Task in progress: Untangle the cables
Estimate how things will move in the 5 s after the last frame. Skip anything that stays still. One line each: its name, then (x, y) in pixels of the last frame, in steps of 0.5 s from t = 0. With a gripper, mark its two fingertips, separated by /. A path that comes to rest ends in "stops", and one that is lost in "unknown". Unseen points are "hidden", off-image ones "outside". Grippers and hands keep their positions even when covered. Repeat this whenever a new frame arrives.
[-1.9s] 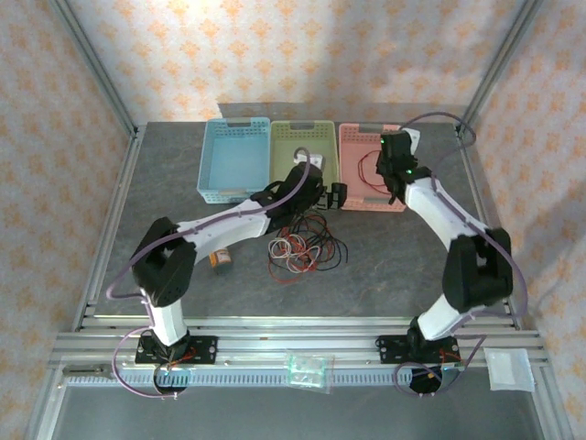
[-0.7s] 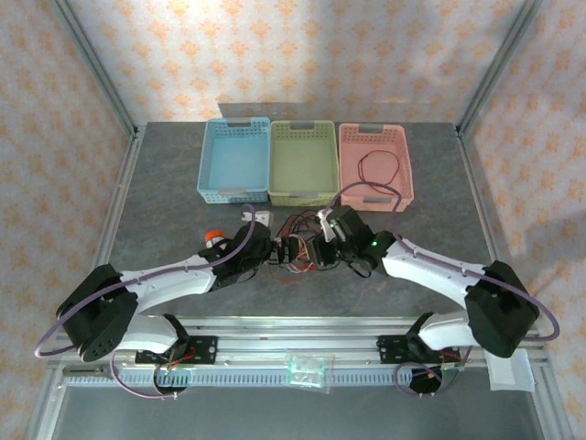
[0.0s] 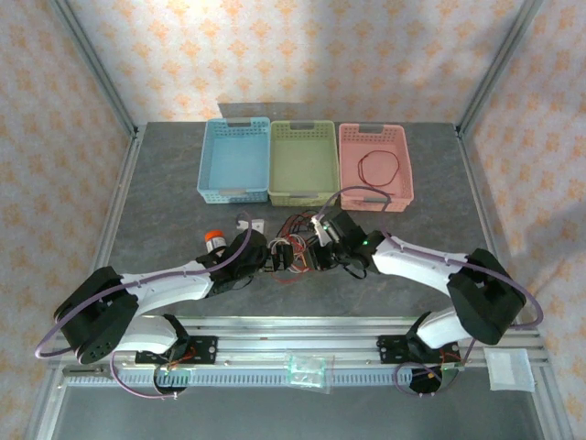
red cable: (303, 237) (303, 237) (304, 235) (307, 225) (311, 209) (333, 184) (355, 162) (364, 167) (371, 172) stops
robot's left gripper: (260, 251)/(289, 250) (261, 250)/(290, 249) (268, 241)/(297, 240) (270, 241)/(299, 240) (269, 241)/(299, 240) (269, 240)/(299, 239) (272, 206)/(304, 206) (297, 186)/(327, 187) (323, 174)/(352, 176) (325, 178)/(354, 180) (316, 188)/(345, 190)
robot's right gripper: (307, 258)/(314, 255) (309, 254)/(309, 254) (308, 238)/(308, 238) (309, 222)/(309, 222) (314, 197)/(314, 197) (334, 171)/(334, 171) (359, 160)/(359, 160) (380, 144)/(380, 144) (388, 142)/(388, 142) (379, 150)/(379, 150) (359, 158)/(368, 159)

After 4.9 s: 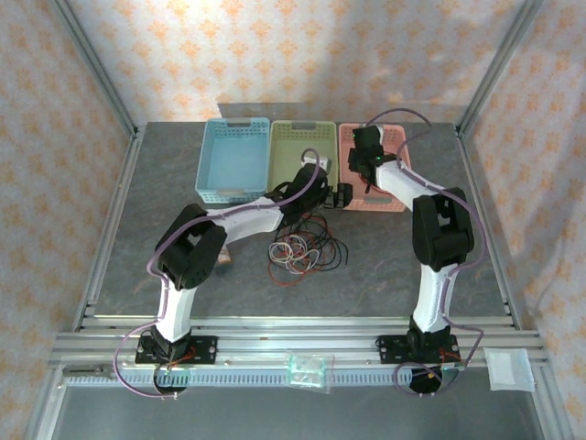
robot's left gripper: (318, 187)/(346, 189) (308, 187)/(338, 189) (292, 186)/(323, 189) (270, 223)/(300, 226) (268, 249)/(294, 252) (265, 260)/(289, 262) (266, 261)/(290, 262) (265, 263)/(288, 264) (262, 260)/(286, 260) stops
robot's right gripper: (360, 158)/(367, 159) (357, 154)/(372, 157) (361, 165)/(372, 166) (331, 199)/(340, 198) (317, 239)/(325, 238) (303, 260)/(308, 259) (304, 262)/(310, 262) (305, 255)/(312, 255) (302, 257)/(309, 258) (303, 259)/(312, 259) (302, 265)/(310, 264)

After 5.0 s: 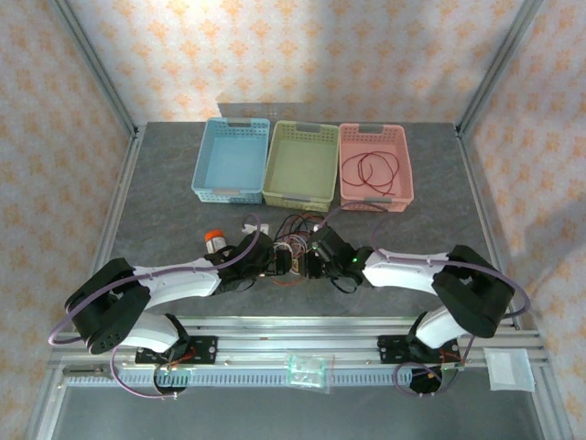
red cable: (292, 259) (292, 259) (292, 258) (294, 252) (296, 247) (303, 237) (312, 220) (325, 195) (340, 178) (354, 164) (367, 155)
robot's left gripper: (263, 257)/(287, 257) (263, 257)/(287, 258) (262, 258)/(288, 258) (267, 249)/(294, 248) (270, 249)/(296, 248) (270, 248)/(296, 248) (270, 248)/(296, 247) (270, 249)/(295, 248) (268, 246)/(294, 245) (283, 185)/(314, 189) (306, 166)/(336, 170)
robot's right gripper: (301, 265)/(310, 264) (301, 265)/(308, 265) (304, 263)/(306, 263) (304, 250)/(304, 250) (304, 239)/(304, 239) (312, 227)/(312, 227) (321, 208)/(321, 208) (341, 181)/(341, 181) (355, 174)/(355, 174) (361, 164)/(361, 164) (383, 144)/(383, 144)

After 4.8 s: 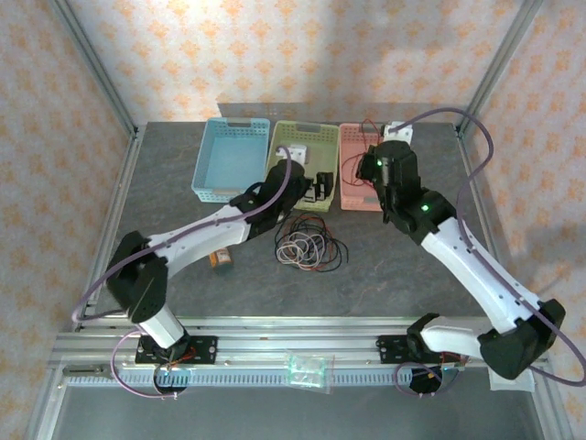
red cable: (368, 152) (366, 158) (365, 165) (366, 168) stops
robot's left gripper: (296, 170)/(326, 174) (321, 163)/(350, 167) (315, 154)/(347, 158) (310, 165)/(341, 168) (304, 190)/(334, 194) (288, 224)/(319, 226) (265, 247)/(295, 246) (269, 252)/(296, 247) (266, 251)/(291, 244) (268, 247)/(291, 240) (268, 245)/(292, 239)
robot's right gripper: (376, 148)/(376, 148) (391, 140)/(391, 140) (374, 137)/(374, 137) (365, 158)/(376, 163) (366, 164)/(390, 173) (357, 197)/(382, 205) (336, 227)/(351, 230) (321, 241)/(331, 241) (312, 240)/(322, 240) (311, 242)/(319, 242) (317, 237)/(317, 237)

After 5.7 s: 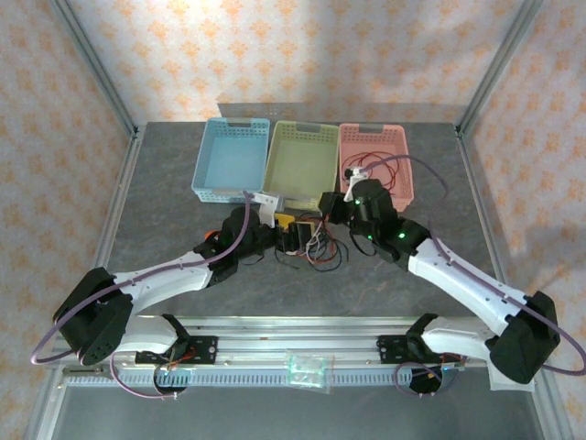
white cable: (305, 241) (304, 242) (303, 243) (302, 238) (301, 231) (300, 223) (301, 210) (304, 190) (308, 170) (306, 159) (303, 150)
robot's left gripper: (294, 219)/(313, 225) (306, 218)/(322, 226) (316, 224)/(319, 226) (319, 215)/(319, 215) (315, 193)/(315, 193) (317, 185)/(318, 185) (318, 176)/(318, 176) (300, 135)/(301, 135) (284, 124)/(284, 124) (269, 87)/(270, 87) (278, 92)/(279, 92)
robot's right gripper: (322, 197)/(322, 197) (316, 193)/(316, 193) (320, 193)/(320, 193) (330, 187)/(345, 188) (345, 210)/(361, 207) (309, 226)/(319, 219) (315, 220)/(315, 220) (325, 214)/(325, 214) (321, 213)/(331, 211) (310, 195)/(339, 191) (335, 173)/(368, 179)

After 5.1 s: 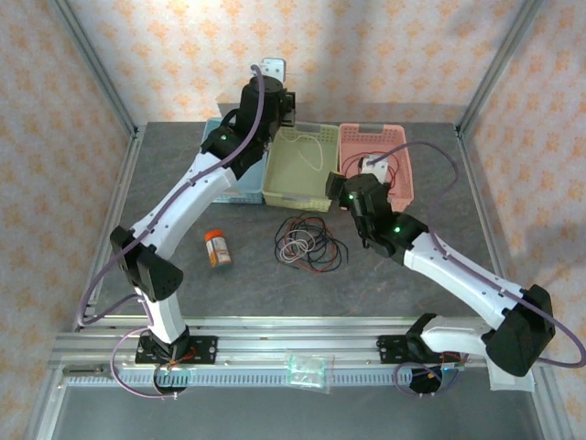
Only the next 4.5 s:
white cable: (302, 148) (297, 180) stops
robot's left gripper: (277, 91)/(277, 91) (291, 117)/(292, 117) (283, 136)/(301, 135) (280, 138)/(309, 137) (262, 200)/(290, 199) (249, 227)/(271, 219) (242, 233)/(258, 222) (244, 230)/(259, 219) (252, 223)/(267, 213) (259, 227)/(275, 219)
robot's right gripper: (338, 174)/(370, 180) (342, 179)/(372, 184) (343, 190)/(372, 196) (338, 201)/(361, 206) (314, 237)/(329, 237) (295, 236)/(306, 233) (280, 238)/(294, 230) (285, 240)/(297, 233) (292, 234)/(295, 233) (304, 216)/(304, 216)

